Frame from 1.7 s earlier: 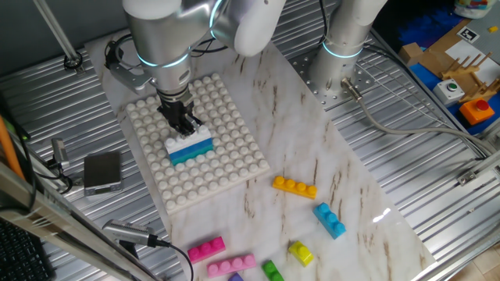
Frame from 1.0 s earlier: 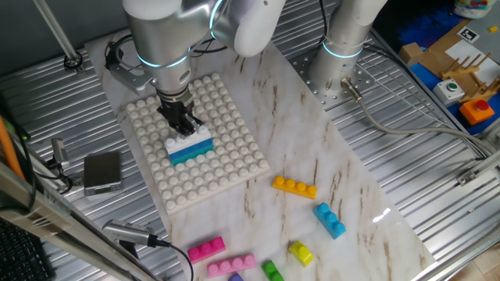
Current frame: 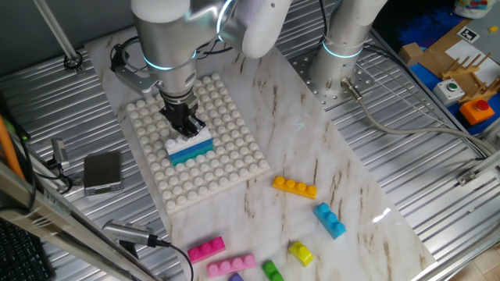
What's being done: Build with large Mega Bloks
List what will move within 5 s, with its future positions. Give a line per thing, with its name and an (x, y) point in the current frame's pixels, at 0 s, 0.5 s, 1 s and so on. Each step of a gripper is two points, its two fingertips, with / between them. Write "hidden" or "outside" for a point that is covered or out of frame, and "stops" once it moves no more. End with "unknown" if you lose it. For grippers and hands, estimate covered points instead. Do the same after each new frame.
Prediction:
gripper: (186, 138)/(186, 138) (187, 137)/(187, 137) (182, 138)/(182, 138) (181, 138)/(181, 138) (180, 138)/(180, 138) (186, 131)/(186, 131) (189, 129)/(189, 129) (196, 127)/(196, 127) stops

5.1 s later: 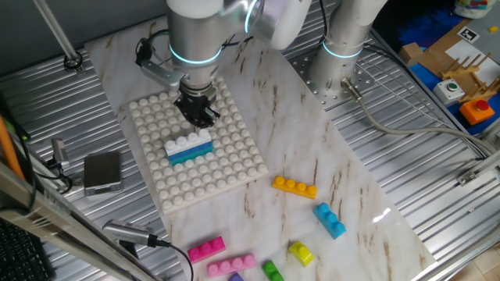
gripper: (197, 129)/(197, 129) (198, 125)/(198, 125) (197, 138)/(197, 138) (196, 154)/(196, 154) (201, 167)/(201, 167) (204, 169)/(199, 165) (205, 168)/(199, 165) (210, 190)/(205, 186) (222, 215)/(217, 210) stops

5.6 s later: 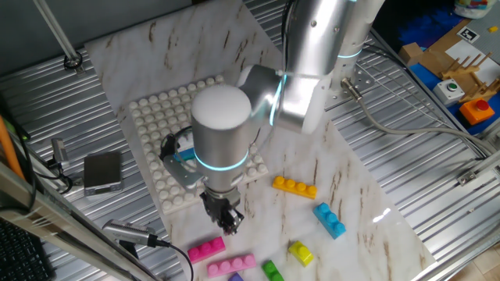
magenta three-stud block: (206, 250) (206, 250) (206, 250) (206, 251) (206, 251) (205, 252) (214, 231) (222, 210) (226, 202) stops
gripper: (227, 233)/(217, 223) (226, 247)/(216, 236) (222, 249)/(213, 238) (220, 251)/(211, 240) (219, 253)/(209, 242) (217, 250)/(211, 243) (219, 238)/(212, 231) (224, 214)/(216, 207) (232, 200)/(225, 195) stops

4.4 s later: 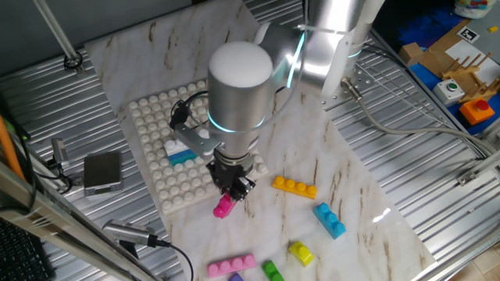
magenta three-stud block: (227, 203) (227, 205) (226, 205) (225, 204) (219, 191) (212, 181) (206, 179) (205, 180) (203, 184) (200, 186) (198, 184)
gripper: (232, 199)/(226, 194) (232, 200)/(225, 195) (233, 200)/(226, 195) (232, 200)/(226, 194) (225, 186)/(219, 180) (218, 170)/(212, 165) (213, 174)/(207, 169) (211, 175)/(205, 170) (209, 179)/(202, 174) (206, 182)/(200, 177) (205, 180)/(198, 176)

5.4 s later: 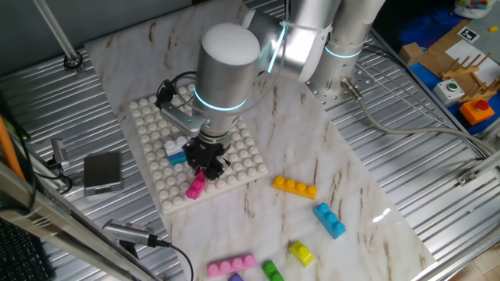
magenta three-stud block: (198, 183) (201, 183) (202, 183) (201, 184) (192, 172) (190, 172) (189, 174) (188, 175) (188, 176) (195, 175) (196, 175)
gripper: (205, 180)/(199, 175) (207, 178)/(200, 173) (206, 178)/(200, 174) (205, 179)/(199, 174) (198, 167)/(192, 162) (196, 168)/(190, 162) (194, 170)/(189, 165) (194, 172)/(188, 167) (193, 173)/(188, 167) (195, 173)/(187, 166) (196, 172)/(186, 163)

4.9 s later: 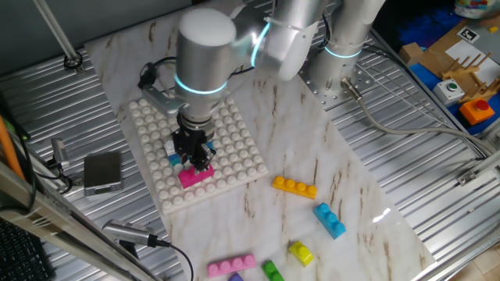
gripper: (196, 172)/(186, 164) (197, 170)/(186, 162) (195, 167)/(186, 159) (197, 168)/(185, 153) (194, 172)/(184, 156) (194, 170)/(186, 159) (194, 170)/(186, 159) (192, 171)/(186, 160) (188, 175)/(183, 164) (191, 178)/(186, 167) (195, 178)/(190, 167)

